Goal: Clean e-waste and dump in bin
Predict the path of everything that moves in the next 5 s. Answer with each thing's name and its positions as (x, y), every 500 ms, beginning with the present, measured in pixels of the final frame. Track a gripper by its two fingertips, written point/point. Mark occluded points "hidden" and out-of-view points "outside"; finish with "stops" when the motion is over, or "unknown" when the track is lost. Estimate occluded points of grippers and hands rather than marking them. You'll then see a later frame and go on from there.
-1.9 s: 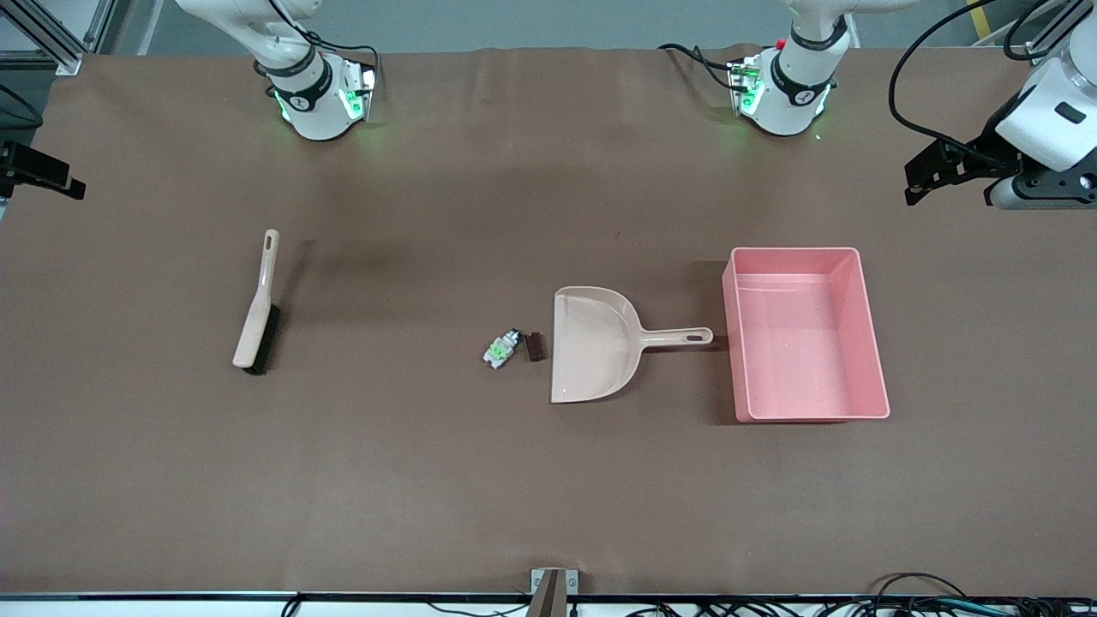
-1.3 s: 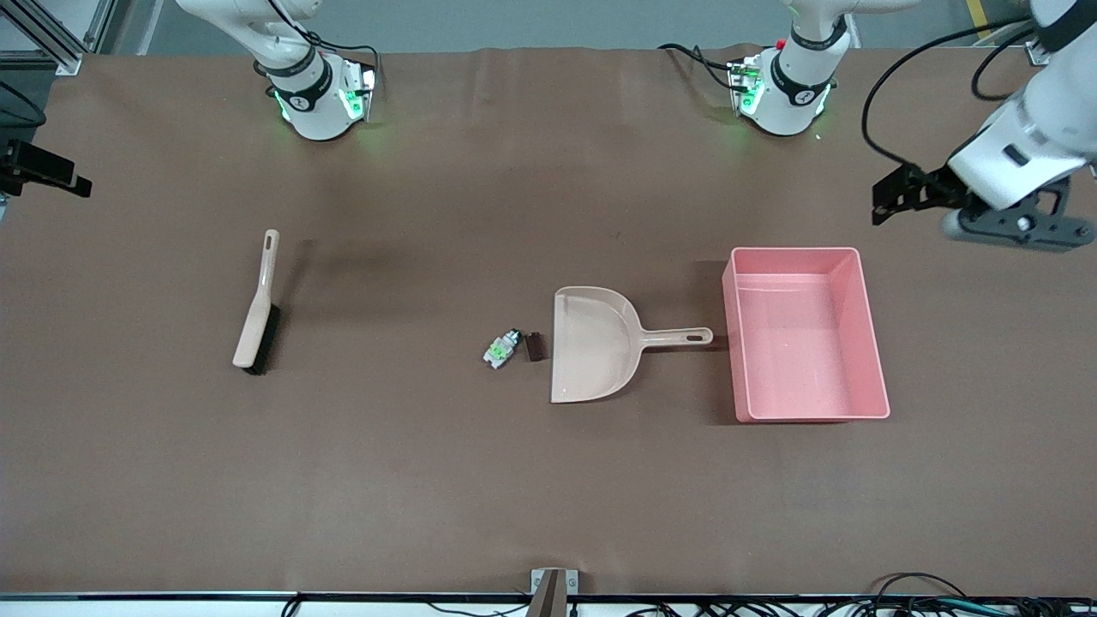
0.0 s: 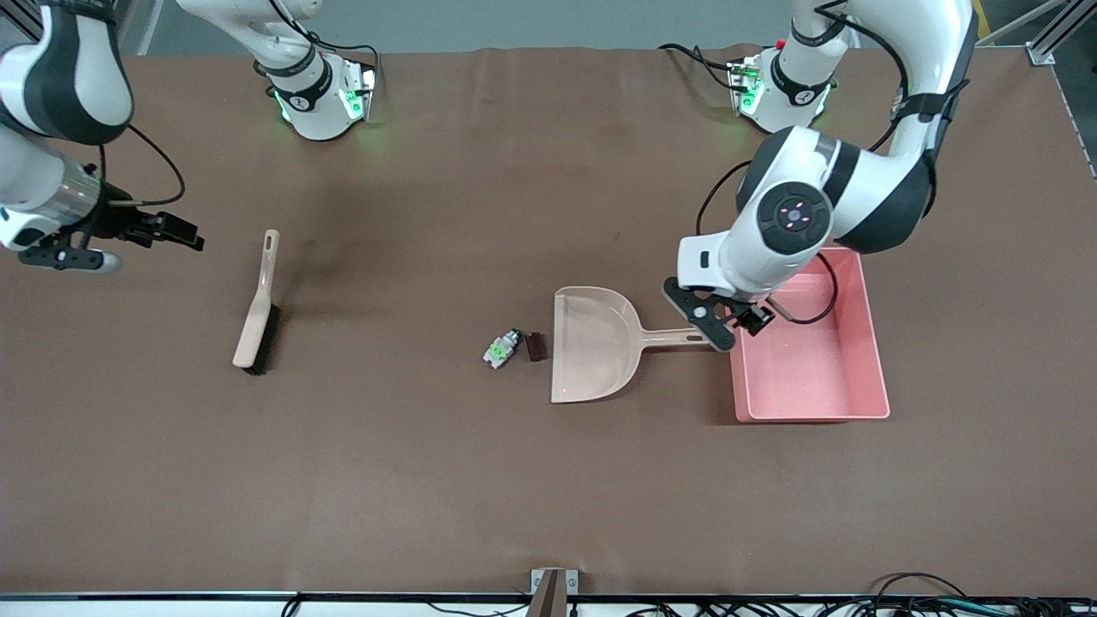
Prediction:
beige hand brush: (259, 314) (259, 314) (259, 314) (259, 314) (259, 314) (262, 315) (314, 314) (372, 313) (419, 315) (453, 318) (471, 319)
robot's left gripper: (699, 281)/(737, 318) (690, 297)/(712, 339) (682, 306)/(694, 349) (669, 310)/(675, 349) (664, 311)/(668, 347) (660, 312)/(663, 347) (662, 315)/(665, 346) (661, 319)/(663, 345) stops
robot's right gripper: (151, 242)/(198, 245) (208, 260)/(251, 263) (235, 277)/(277, 279) (245, 277)/(279, 279) (259, 279)/(275, 279) (262, 279)/(273, 279) (282, 280)/(294, 280) (359, 280)/(370, 279) (415, 279)/(426, 280) (465, 284)/(476, 285) (479, 279)/(491, 281)

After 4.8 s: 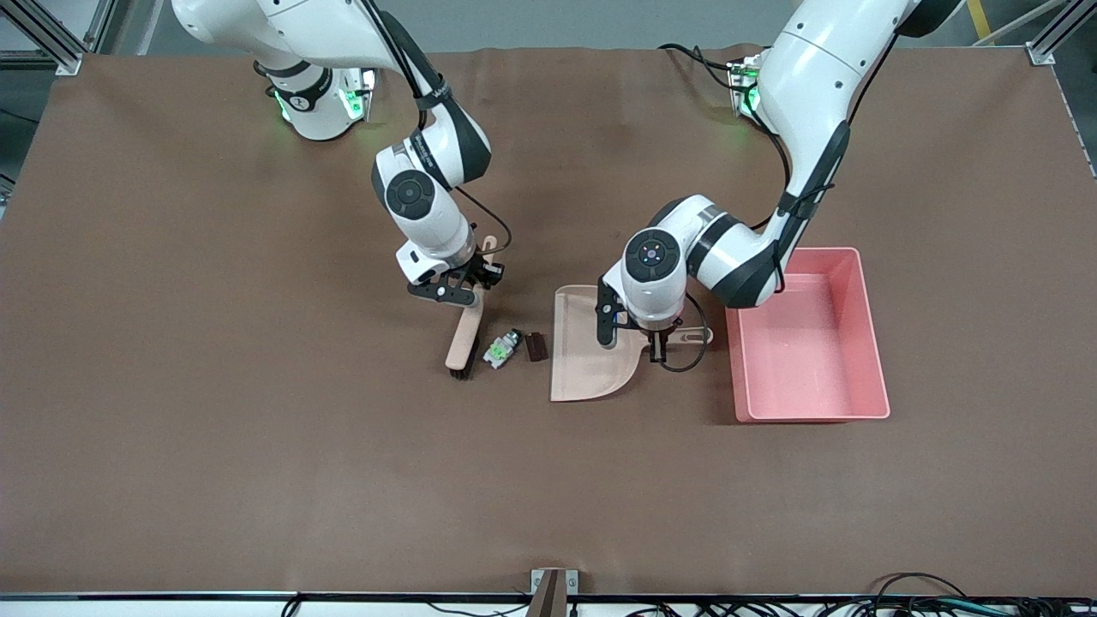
beige hand brush: (470, 319) (472, 319) (479, 329) (485, 333) (488, 331) (495, 328) (498, 327) (507, 329) (516, 330) (526, 331) (531, 329)
green and white electronic part: (500, 350) (501, 350) (502, 350) (503, 349) (506, 348) (512, 345) (517, 344) (526, 344) (534, 344) (545, 344) (548, 344)
dark brown capacitor: (535, 346) (535, 346) (535, 346) (535, 346) (535, 346) (535, 346) (538, 346) (542, 345) (550, 343) (560, 341) (562, 341)
robot's right gripper: (476, 283)/(487, 285) (478, 281)/(490, 284) (485, 296)/(497, 299) (488, 299)/(500, 301) (489, 292)/(501, 294) (493, 290)/(505, 292) (500, 289)/(512, 291) (506, 289)/(518, 290) (517, 292)/(529, 293) (527, 290)/(539, 291) (531, 290)/(544, 290)

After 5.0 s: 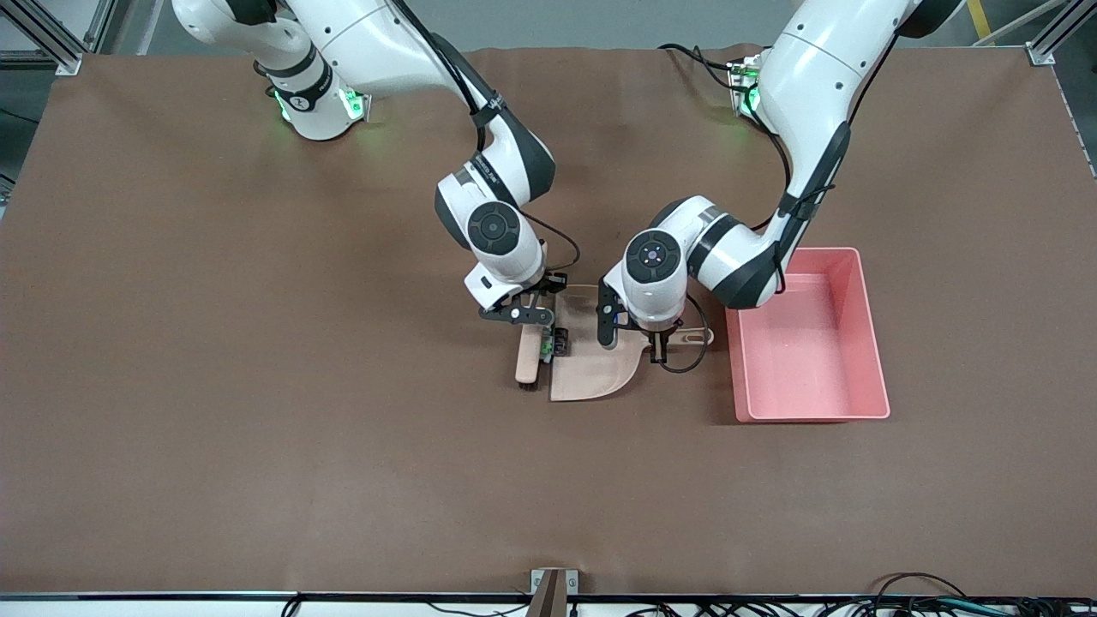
beige hand brush: (531, 329) (537, 329) (550, 325) (560, 321) (558, 325) (538, 338) (460, 344) (332, 333) (249, 321) (246, 317) (243, 313)
beige dustpan: (602, 343) (602, 343) (602, 343) (602, 343) (602, 343) (602, 343) (600, 344) (593, 352) (635, 369) (721, 364) (807, 358)
green and white electronic part: (548, 344) (555, 344) (572, 340) (581, 337) (585, 337) (586, 338) (583, 338) (578, 345) (622, 360) (709, 353) (797, 345)
dark brown capacitor: (562, 341) (582, 343) (619, 347) (624, 348) (625, 348) (626, 348) (622, 351) (616, 358) (661, 373) (749, 364) (837, 354)
robot's left gripper: (661, 326)/(661, 342) (661, 326)/(661, 342) (661, 326)/(662, 342) (661, 326)/(662, 342) (661, 327)/(662, 342) (662, 327)/(662, 343) (659, 327)/(660, 343) (647, 336)/(648, 353) (701, 351)/(706, 369) (812, 345)/(820, 364) (892, 331)/(899, 350)
robot's right gripper: (531, 290)/(544, 291) (539, 289)/(552, 290) (552, 286)/(564, 287) (564, 283)/(576, 284) (575, 279)/(587, 281) (540, 304)/(552, 306) (474, 304)/(487, 306) (332, 293)/(344, 295) (238, 279)/(251, 280) stops

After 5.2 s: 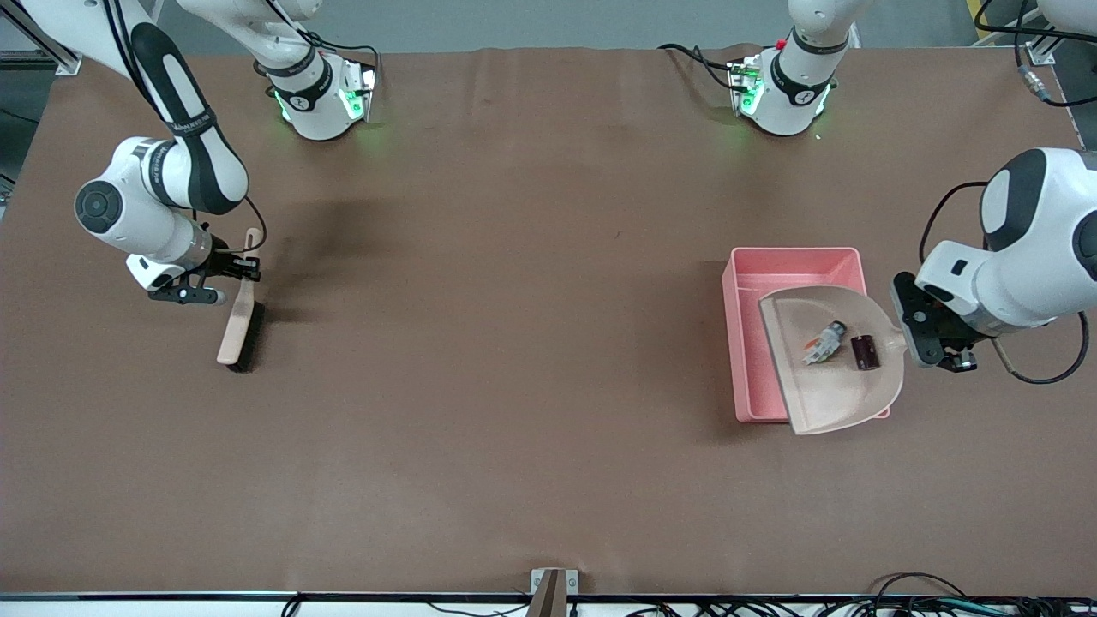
beige dustpan: (835, 357) (866, 333) (884, 321) (891, 320) (899, 319) (856, 327) (804, 336) (751, 344) (645, 343) (614, 334) (606, 336)
green and white electronic part: (825, 343) (855, 321) (868, 313) (850, 320) (812, 337) hidden hidden hidden (766, 368) stops
dark brown capacitor: (866, 351) (895, 332) (896, 326) (859, 338) (816, 357) (801, 371) (792, 385) (783, 398) stops
robot's left gripper: (913, 323)/(920, 342) (950, 301)/(956, 320) (963, 293)/(967, 312) (968, 287)/(973, 306) (981, 285)/(986, 305) (999, 287)/(1005, 308) (957, 300)/(964, 321) (825, 320)/(830, 340) (712, 327)/(715, 345) (675, 320)/(676, 337) (666, 322)/(667, 339)
robot's right gripper: (243, 276)/(255, 277) (235, 275)/(262, 276) (213, 282)/(255, 285) (147, 277)/(199, 277) (43, 225)/(111, 225) (9, 207)/(84, 206) (0, 210)/(76, 210) outside/(76, 201) outside/(67, 200) outside/(76, 209) (0, 204)/(77, 204)

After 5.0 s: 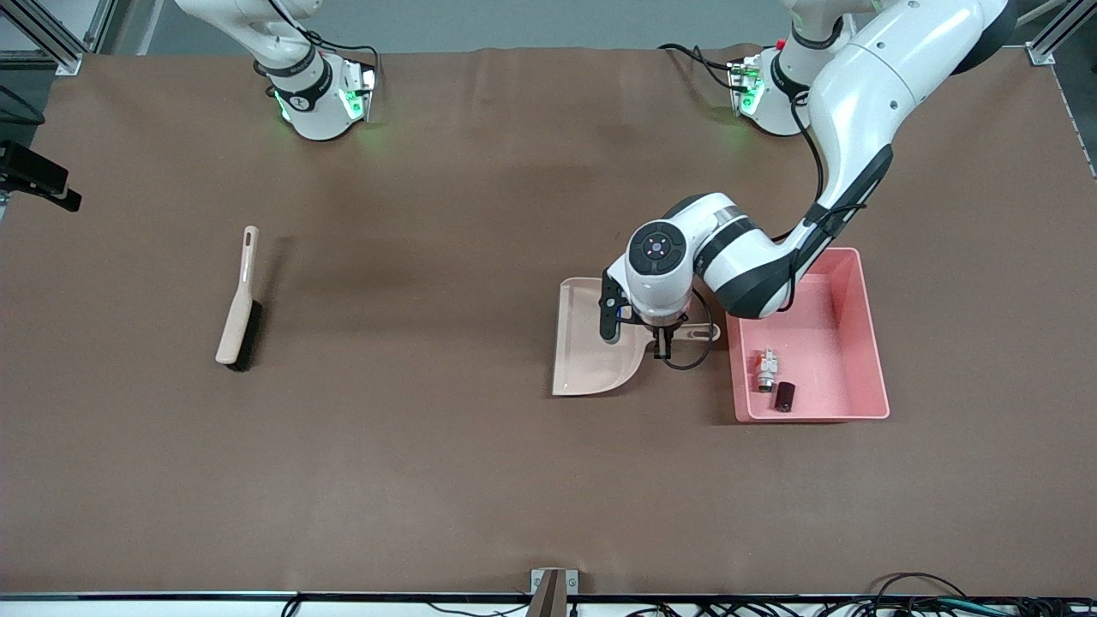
robot's left gripper: (666, 321)/(667, 338) (662, 326)/(662, 342) (661, 327)/(663, 343) (658, 324)/(660, 342) (657, 323)/(664, 368) (684, 325)/(719, 368) (784, 318)/(850, 334) (869, 300)/(945, 299) (901, 249)/(972, 244) (905, 209)/(979, 207) (915, 209)/(989, 207)

